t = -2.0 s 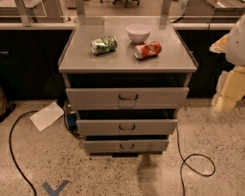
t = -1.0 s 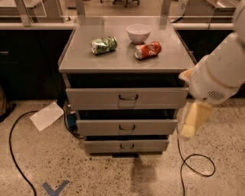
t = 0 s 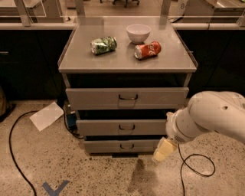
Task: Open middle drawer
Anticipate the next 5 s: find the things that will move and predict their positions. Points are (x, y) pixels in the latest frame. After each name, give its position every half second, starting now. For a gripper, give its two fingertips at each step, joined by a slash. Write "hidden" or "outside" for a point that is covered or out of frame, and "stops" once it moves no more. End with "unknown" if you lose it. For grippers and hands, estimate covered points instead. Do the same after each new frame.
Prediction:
robot gripper: (167, 114)/(155, 161) (167, 111)/(154, 158) (167, 109)/(152, 155) (163, 106)/(149, 148) (161, 105)/(145, 141) (159, 108)/(145, 142) (157, 109)/(144, 142) (152, 114)/(140, 146) (148, 119)/(138, 149) (147, 113)/(138, 142) (146, 108)/(137, 135)

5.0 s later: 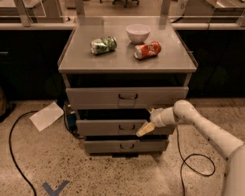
gray drawer with black handle: (127, 124) (127, 124) (127, 125) (127, 127) (127, 129) (127, 131) (127, 131) (127, 133) (127, 136) (127, 138) (128, 142)
robot gripper: (146, 108)/(137, 135) (145, 113)/(136, 140) (144, 116)/(136, 143) (145, 119)/(136, 147) (145, 122)/(136, 150) (144, 126)/(136, 153) (143, 126)/(136, 154) (142, 131)/(136, 159) (141, 135)/(136, 165) (139, 140)/(136, 170) (138, 146)/(137, 174)

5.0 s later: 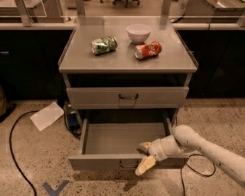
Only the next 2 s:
gray drawer with black handle: (128, 142) (128, 142) (128, 144) (128, 146) (128, 149)
robot gripper: (138, 146)/(137, 174) (138, 147)/(136, 176) (137, 151)/(136, 181) (137, 157)/(136, 189) (137, 163)/(137, 194)

